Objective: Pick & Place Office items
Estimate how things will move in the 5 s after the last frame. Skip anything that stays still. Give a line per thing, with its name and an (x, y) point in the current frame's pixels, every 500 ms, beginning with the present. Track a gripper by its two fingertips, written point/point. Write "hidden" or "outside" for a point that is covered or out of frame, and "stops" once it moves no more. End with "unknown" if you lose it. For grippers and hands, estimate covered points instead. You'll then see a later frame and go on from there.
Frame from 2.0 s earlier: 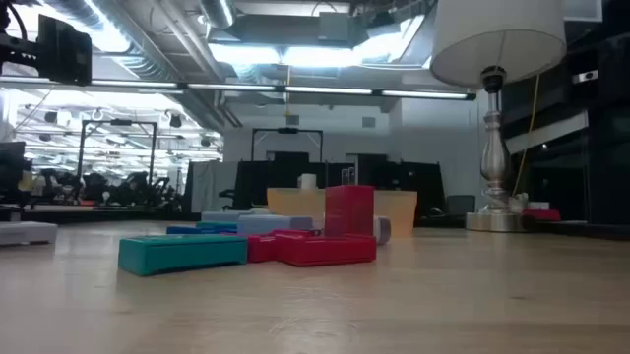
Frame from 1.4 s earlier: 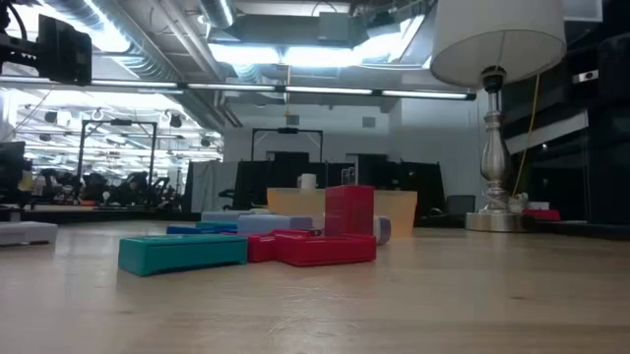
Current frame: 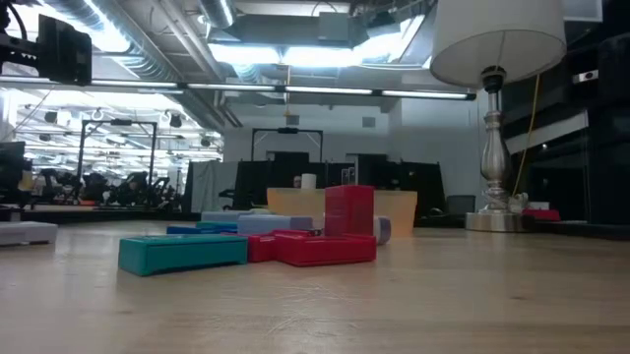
left gripper: outside outside outside outside (129, 3)/(124, 0) (131, 0)/(125, 0) (138, 15)/(133, 13) (137, 21)/(131, 17) (154, 96)/(143, 74) (144, 132)/(141, 114) (100, 154)/(114, 146)
right gripper: outside outside outside outside outside outside outside (528, 19)/(556, 0) (511, 45)/(524, 16) (508, 55)/(516, 28) (507, 57)/(513, 32)

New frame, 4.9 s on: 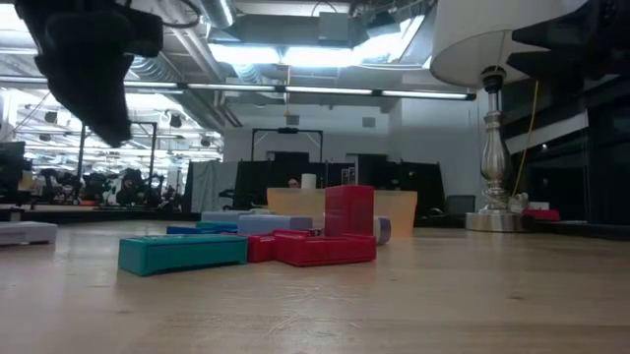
left gripper: (116, 147)/(130, 138) (37, 185)/(48, 177) (5, 214)/(14, 206) (4, 237)/(12, 227) (2, 250)/(7, 240) (0, 249)/(2, 239) outside outside outside outside (117, 160)/(147, 134)
right gripper: (506, 61)/(512, 35) (509, 43)/(520, 18) (511, 36)/(523, 10) (511, 35)/(524, 9) (511, 34)/(525, 8) (511, 34)/(525, 8) (511, 34)/(525, 8) (511, 34)/(525, 8) (510, 37)/(523, 11) stops

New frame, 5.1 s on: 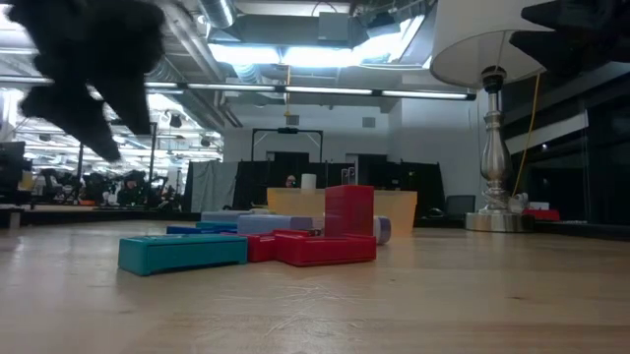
blue box: (201, 235) (201, 235) (201, 235) (201, 235) (201, 235) (217, 204) hidden hidden hidden hidden hidden
left gripper: (117, 160)/(147, 134) (174, 208)/(208, 206) (202, 210)/(242, 210) (187, 229)/(225, 232) (183, 237)/(219, 242) (200, 206)/(226, 211) outside outside outside outside outside

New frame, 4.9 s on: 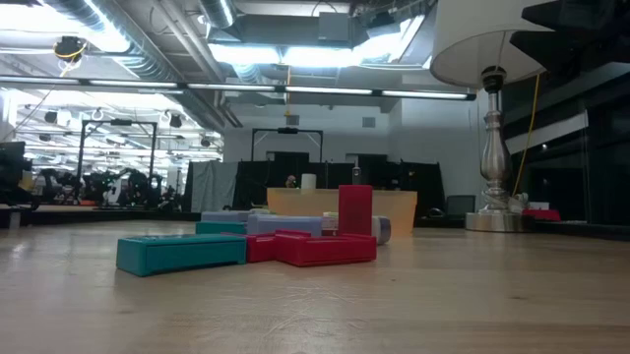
teal box: (181, 254) (181, 254) (181, 254) (187, 245) (188, 238) (173, 235) (144, 187) (108, 57) hidden hidden hidden
left gripper: outside outside (195, 209)/(234, 197) (185, 224)/(227, 225) (176, 238)/(218, 248) (171, 245)/(197, 256) (149, 203)/(163, 213) (113, 73)/(125, 82) outside outside outside

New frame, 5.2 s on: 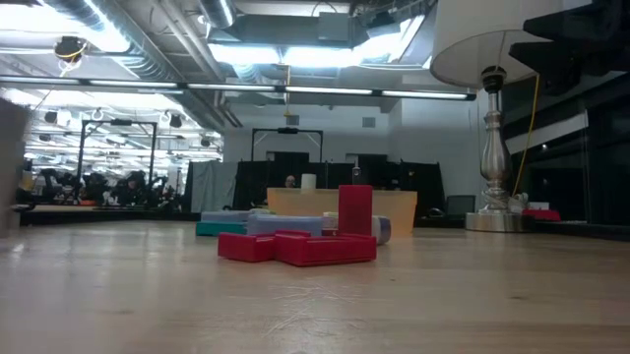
teal box: (222, 229) (222, 229) (222, 229) (222, 229) (222, 229) (222, 229) (220, 229) (217, 229) (222, 229) (228, 230) (202, 202)
white caddy with handle: (4, 165) (7, 171) (10, 177) stops
left gripper: outside outside outside outside outside (256, 146)/(263, 148) (240, 175)/(247, 177) (225, 204)/(231, 206) (224, 217)/(230, 220) (227, 226)/(234, 231) (199, 204)/(212, 211)
right gripper: (508, 51)/(523, 26) (508, 51)/(523, 26) (508, 51)/(523, 26) (507, 56)/(520, 32) (507, 61)/(518, 39) (506, 66)/(516, 46) (506, 66)/(515, 47) (506, 67)/(515, 47) (506, 68)/(513, 49) stops

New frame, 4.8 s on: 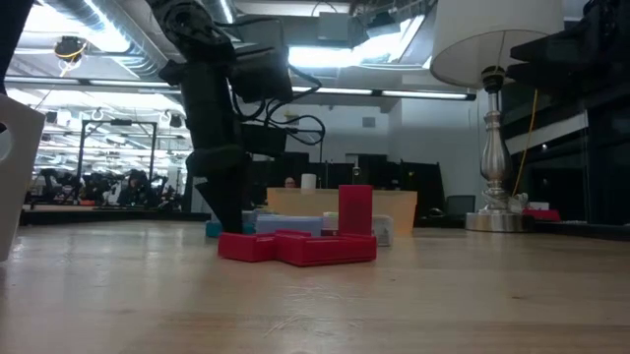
teal box: (231, 230) (159, 160) (86, 90) (8, 30) hidden hidden hidden hidden hidden hidden hidden
left gripper: (228, 232)/(236, 237) (156, 161)/(176, 172) (83, 91)/(115, 106) (8, 31)/(49, 53) (10, 0)/(57, 17) (0, 79)/(18, 88) (75, 140)/(99, 138) (150, 201)/(181, 188) (243, 206)/(283, 172) (274, 197)/(317, 154) (270, 230)/(312, 191)

